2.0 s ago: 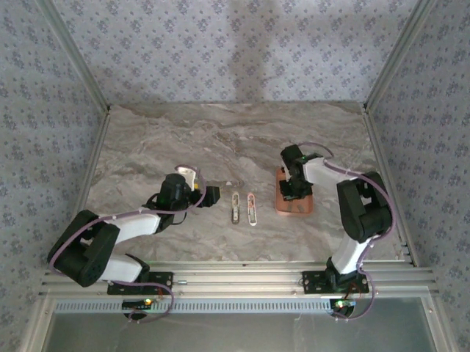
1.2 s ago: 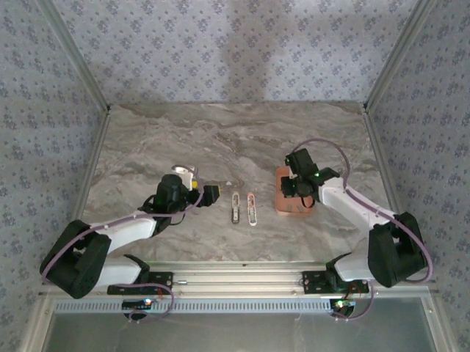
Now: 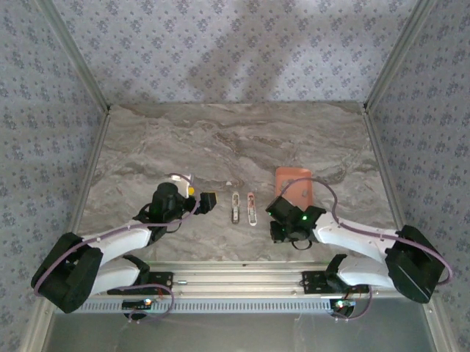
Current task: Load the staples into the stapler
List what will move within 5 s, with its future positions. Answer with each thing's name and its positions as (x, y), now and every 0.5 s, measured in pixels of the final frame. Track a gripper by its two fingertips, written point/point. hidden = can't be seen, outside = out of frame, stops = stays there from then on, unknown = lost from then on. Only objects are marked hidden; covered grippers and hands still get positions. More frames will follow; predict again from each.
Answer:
robot's left gripper: (195, 190)/(215, 193) (195, 190)/(215, 193) (194, 190)/(214, 193) (194, 189)/(214, 193) (194, 190)/(213, 193) (194, 190)/(213, 193) (192, 189)/(212, 193) (180, 191)/(202, 192) (176, 191)/(198, 192) stops
robot's right gripper: (276, 234)/(280, 234) (274, 237)/(280, 236) (273, 232)/(281, 231) (274, 237)/(281, 236) (273, 235)/(279, 234) (275, 234)/(279, 234) (265, 211)/(269, 211) (238, 207)/(242, 207) (231, 209)/(234, 209) (234, 209)/(237, 210) (234, 210)/(238, 211)

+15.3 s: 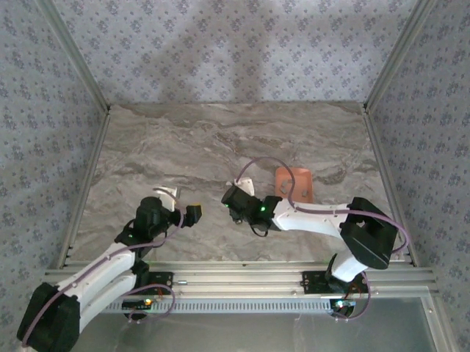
robot's left gripper: (178, 199)/(199, 204) (187, 193)/(208, 198) (205, 187)/(222, 193) (230, 185)/(241, 191) (239, 189)/(247, 195) (243, 193)/(250, 200) (246, 200)/(253, 209) (242, 205)/(251, 213) (226, 214)/(238, 215) (224, 217)/(234, 213) (228, 215)/(236, 211)
robot's right gripper: (236, 205)/(243, 204) (244, 209)/(251, 207) (256, 208)/(265, 208) (260, 209)/(269, 209) (265, 210)/(274, 211) stops

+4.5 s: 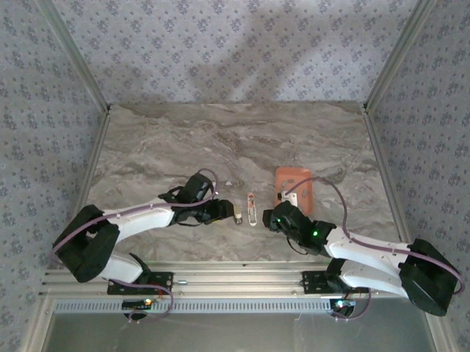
robot's left gripper: (223, 217)/(233, 213) (227, 215)/(235, 211) (232, 217)/(240, 214) (233, 218)/(240, 217) (235, 219)/(243, 218) (226, 211)/(238, 211) (230, 193)/(244, 193) (243, 177)/(256, 180) (254, 178)/(264, 182) (252, 187)/(260, 192) (256, 195)/(262, 203)

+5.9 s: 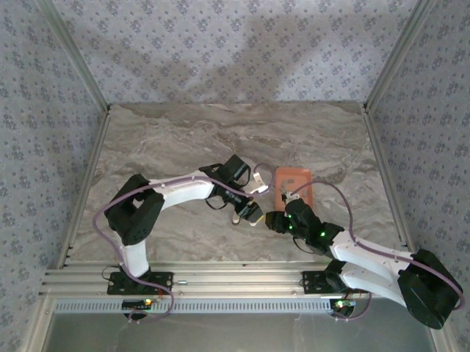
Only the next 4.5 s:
robot's left gripper: (256, 209)/(262, 218) (237, 197)/(247, 204) (223, 193)/(235, 198) (220, 193)/(232, 199) (216, 195)/(228, 200) (214, 196)/(226, 201) (212, 194)/(225, 199) (210, 194)/(224, 200) (204, 195)/(219, 200) (201, 195)/(217, 200)
robot's right gripper: (268, 216)/(277, 215) (261, 216)/(270, 216) (254, 214)/(262, 214) (254, 216)/(259, 215) (255, 217)/(258, 217) (254, 215)/(259, 214) (253, 219)/(262, 218) (256, 216)/(266, 215) (271, 199)/(285, 199) (265, 193)/(278, 193)

